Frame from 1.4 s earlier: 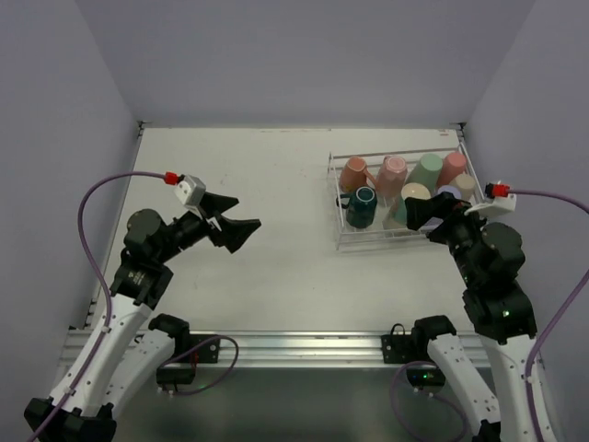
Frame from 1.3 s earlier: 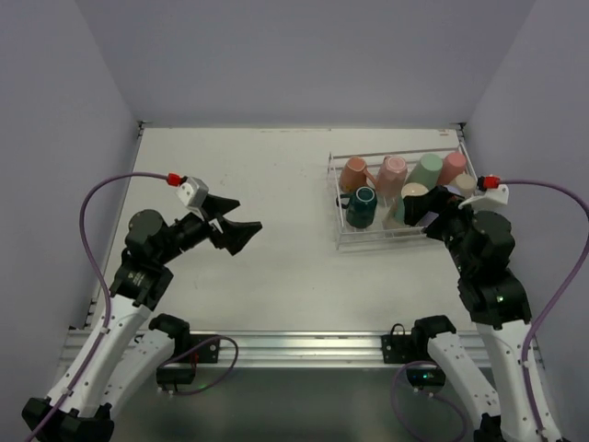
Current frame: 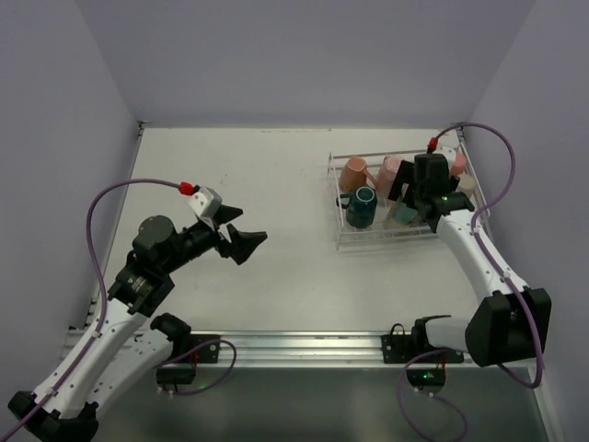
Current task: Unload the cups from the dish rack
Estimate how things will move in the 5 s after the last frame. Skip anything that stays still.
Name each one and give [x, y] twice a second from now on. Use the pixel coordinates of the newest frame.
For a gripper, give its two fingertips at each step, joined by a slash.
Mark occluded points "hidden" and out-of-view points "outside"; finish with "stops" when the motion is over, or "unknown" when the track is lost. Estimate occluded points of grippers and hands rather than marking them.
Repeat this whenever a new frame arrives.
cream and teal patterned mug: [407, 206] [400, 195] [392, 184] [383, 171] [371, 166] [358, 166] [332, 166] [270, 159] [208, 153] [185, 154] [178, 160]
robot's left gripper: [244, 212]/[266, 234] [243, 211]/[267, 232] [265, 207]/[284, 221] [322, 199]/[333, 205] [338, 180]/[349, 184] [346, 172]/[348, 172] [329, 175]/[329, 175] [260, 137]/[261, 136] [217, 152]/[219, 151] [186, 157]/[188, 157] [185, 165]/[187, 165]
robot's right gripper: [398, 191]/[430, 202] [402, 189]/[428, 198] [408, 164]/[434, 175] [395, 147]/[417, 159] [382, 144]/[397, 158] [377, 144]/[384, 157] [363, 153]/[366, 167] [361, 160]/[368, 170] [333, 196]/[349, 198] [324, 215]/[342, 214] [320, 218]/[339, 216]

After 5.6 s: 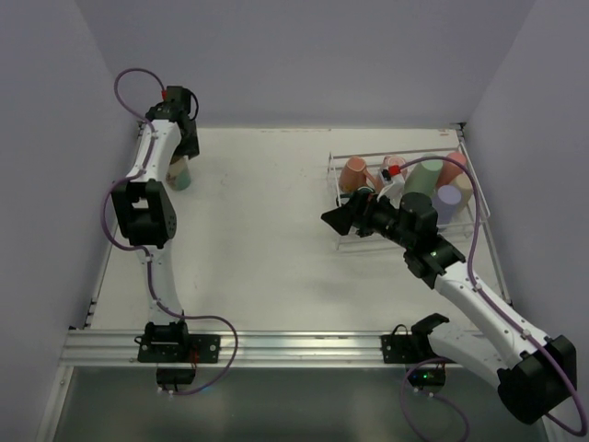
robot's left gripper: [168, 160]/[188, 158] [154, 111]/[187, 101] [222, 179]/[249, 185] [230, 209]/[254, 219] [230, 209]/[255, 219] [239, 207]/[260, 217] stops
robot's right gripper: [323, 215]/[343, 213] [339, 203]/[366, 203] [349, 191]/[380, 195] [348, 188]/[378, 193] [352, 189]/[376, 194] [363, 188]/[384, 194] [359, 185]/[380, 190] [349, 186]/[379, 192] [348, 204]/[378, 202] stops

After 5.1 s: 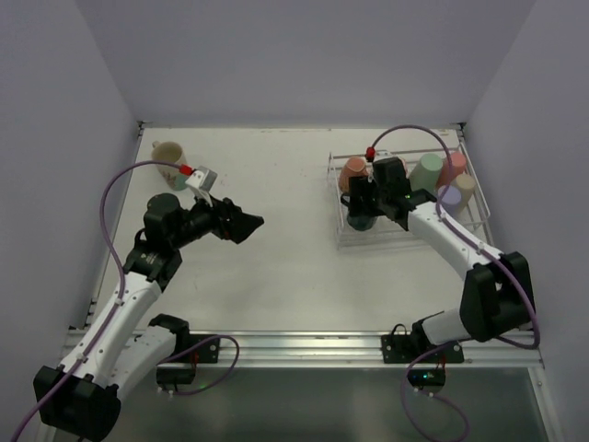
dark green mug: [362, 209] [357, 192] [342, 196] [335, 197] [320, 188] [266, 147] [233, 155] [218, 164] stops
robot's left gripper: [241, 209]/[262, 219] [286, 214]/[300, 227] [317, 210]/[331, 222] [327, 203]/[333, 209] [321, 201]/[322, 202] [273, 158]/[275, 158] [233, 173]/[235, 173] [228, 168]/[229, 168] [222, 173]/[226, 173] [211, 163]/[232, 164] [231, 129]/[259, 133]
robot's right gripper: [351, 207]/[376, 205] [353, 184]/[375, 190] [341, 191]/[353, 197] [336, 193]/[342, 199] [334, 190]/[337, 197] [334, 200]/[343, 206] [337, 211]/[353, 213] [336, 215]/[354, 216] [336, 216]/[354, 216] [340, 210]/[361, 212] [353, 181]/[377, 184]

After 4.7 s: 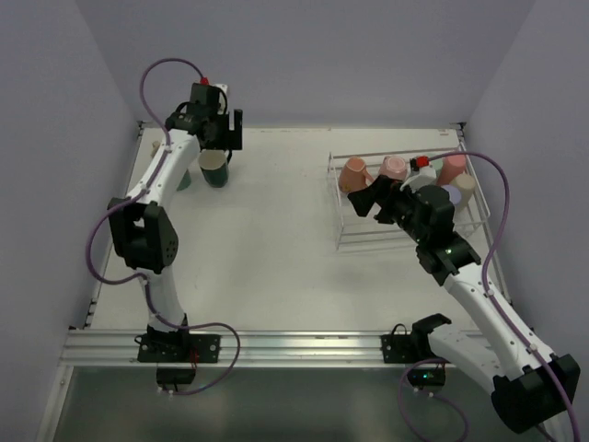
salmon orange mug: [354, 175] [354, 175] [354, 175] [354, 175] [355, 175] [358, 162] [344, 171] [329, 182] [320, 191] [316, 195] [312, 197]
robot's left gripper: [212, 146]/[240, 146] [245, 175]/[269, 185] [233, 193]/[258, 207] [234, 196]/[259, 209] [232, 195]/[258, 208] [235, 195]/[260, 208] [265, 185]/[282, 196] [294, 191]/[306, 196] [305, 196]/[314, 201] [300, 192]/[311, 197] [304, 195]/[308, 197]
robot's right gripper: [350, 194]/[374, 198] [353, 171]/[377, 171] [349, 166]/[376, 155] [344, 172]/[369, 158] [346, 176]/[362, 166] [349, 158]/[369, 150] [350, 160]/[370, 160] [326, 183]/[331, 186] [322, 185]/[324, 187] [323, 187]/[326, 188] [317, 191]/[320, 192]

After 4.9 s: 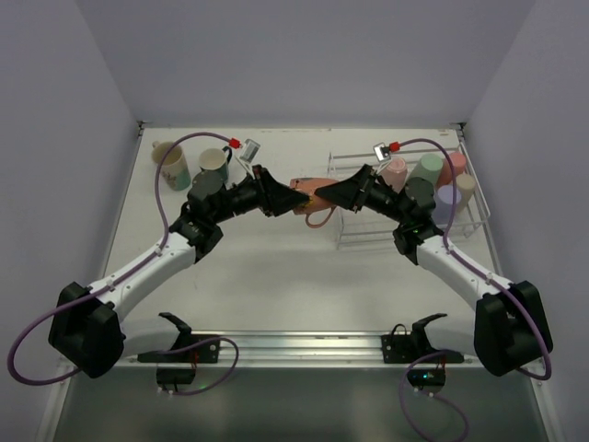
salmon orange mug: [313, 197] [307, 198] [302, 198] [281, 174] [265, 167] [257, 168] stops
robot's left gripper: [304, 194]/[308, 197] [300, 194]/[303, 195] [298, 191]/[298, 191] [282, 169]/[282, 169] [274, 165]/[274, 165] [269, 160]/[269, 160] [262, 159]/[277, 161] [260, 135]/[286, 139] [257, 174]/[282, 189] [240, 205]/[266, 221] [239, 205]/[265, 221]
robot's right gripper: [317, 191]/[320, 192] [312, 191]/[314, 193] [313, 191]/[316, 195] [318, 189]/[326, 192] [335, 197]/[350, 192] [337, 208]/[354, 203] [339, 208]/[358, 204] [349, 192]/[375, 194] [375, 169]/[406, 178] [378, 166]/[408, 175] [381, 164]/[411, 171]

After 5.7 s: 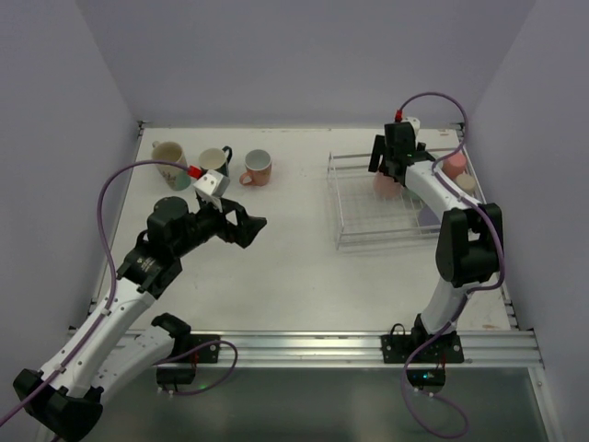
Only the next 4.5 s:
light pink mug: [389, 177] [385, 177] [375, 179] [366, 177] [358, 177] [355, 178] [353, 178] [342, 173] [304, 139] hidden
robot's left gripper: [239, 205]/[265, 220] [244, 206]/[268, 222] [277, 206]/[294, 217] [317, 198]/[331, 204] [334, 188]/[346, 191] [345, 190]/[350, 192] [349, 189]/[349, 189] [342, 188]/[342, 188] [305, 155]/[306, 155] [300, 155]/[301, 155]
robot's right gripper: [378, 166]/[405, 171] [377, 169]/[403, 175] [371, 165]/[393, 175] [373, 157]/[388, 169] [364, 165]/[373, 174] [362, 167]/[370, 176] [361, 164]/[365, 174] [357, 170]/[363, 180] [358, 180]/[370, 189] [363, 194]/[382, 198]

